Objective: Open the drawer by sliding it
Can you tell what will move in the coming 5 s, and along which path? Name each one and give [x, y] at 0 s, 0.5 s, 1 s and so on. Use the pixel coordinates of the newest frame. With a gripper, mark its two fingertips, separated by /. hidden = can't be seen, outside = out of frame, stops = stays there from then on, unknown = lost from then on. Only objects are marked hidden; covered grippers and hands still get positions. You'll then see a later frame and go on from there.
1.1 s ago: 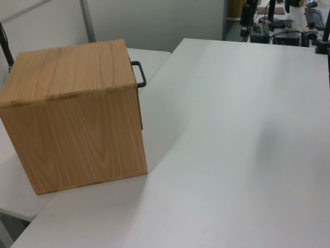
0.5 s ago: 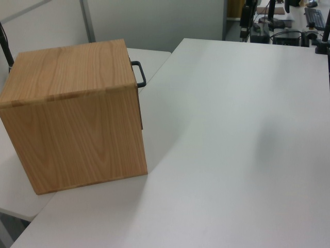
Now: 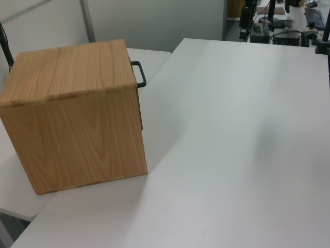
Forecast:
wooden drawer with black handle: [101, 90] [101, 90] [101, 90] [101, 90] [101, 90] [102, 90] [108, 89] [139, 85] [165, 81] [175, 80] [175, 80]
gripper: [248, 29]/[243, 39] [238, 31]/[227, 38] [206, 39]/[185, 32] [167, 58]/[153, 49] [149, 72]/[139, 65] [141, 77]/[135, 72] [145, 76]/[141, 73] [179, 72]/[176, 71] [209, 68]/[206, 68] [226, 60]/[208, 60] [242, 25]/[218, 23]

